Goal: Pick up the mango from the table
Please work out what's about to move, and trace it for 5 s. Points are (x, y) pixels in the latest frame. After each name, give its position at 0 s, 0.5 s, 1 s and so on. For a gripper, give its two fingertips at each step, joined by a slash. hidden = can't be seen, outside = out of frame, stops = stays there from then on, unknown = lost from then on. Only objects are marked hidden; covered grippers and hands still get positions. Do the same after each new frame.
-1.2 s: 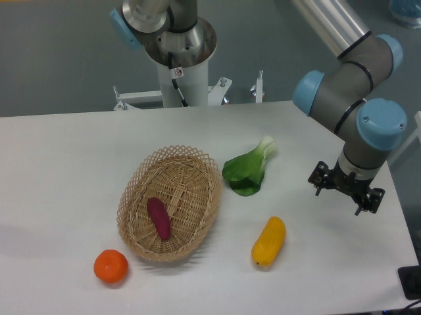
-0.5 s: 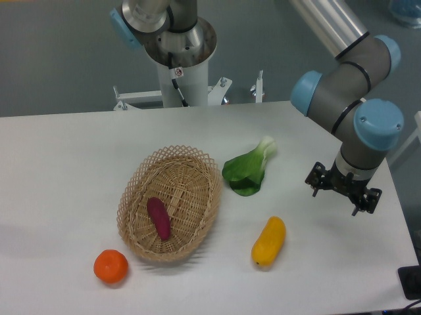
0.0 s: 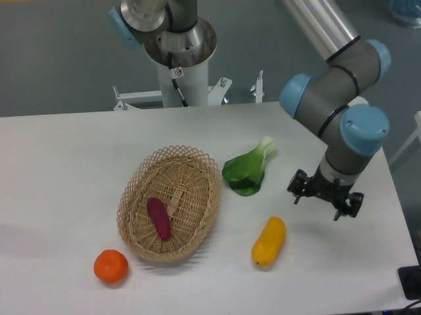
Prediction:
yellow mango: (269, 242) (269, 242) (269, 242) (269, 242) (269, 242) (269, 242) (269, 242) (270, 242) (278, 241) (296, 228) (313, 208)
gripper: (334, 215)/(298, 201) (319, 233)/(284, 217) (301, 243)/(267, 225) (294, 247)/(260, 231) (284, 251)/(251, 236) (288, 261)/(255, 245) (285, 260)/(252, 244) (274, 255)/(261, 249) (279, 254)/(266, 248) (303, 242)/(288, 237) (315, 215)/(300, 209)

